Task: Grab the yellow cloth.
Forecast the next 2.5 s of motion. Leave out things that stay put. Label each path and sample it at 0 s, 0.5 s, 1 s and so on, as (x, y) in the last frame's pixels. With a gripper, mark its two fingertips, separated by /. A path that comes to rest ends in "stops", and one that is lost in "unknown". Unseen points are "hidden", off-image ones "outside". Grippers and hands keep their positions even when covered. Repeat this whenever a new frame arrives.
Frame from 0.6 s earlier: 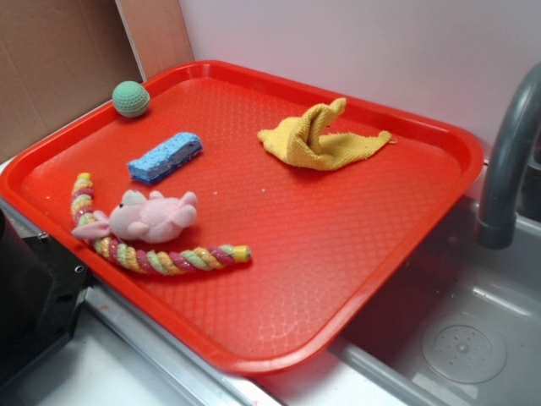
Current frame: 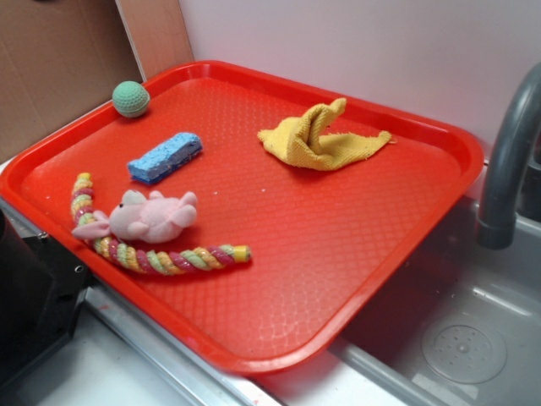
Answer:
yellow cloth: (319, 141) (319, 142) (322, 146) (325, 150) (309, 155) (292, 159)
black robot gripper: outside (225, 93)/(204, 71) (252, 139)/(249, 105) (279, 185)/(295, 139) (277, 196)/(290, 161) (270, 198)/(276, 176)

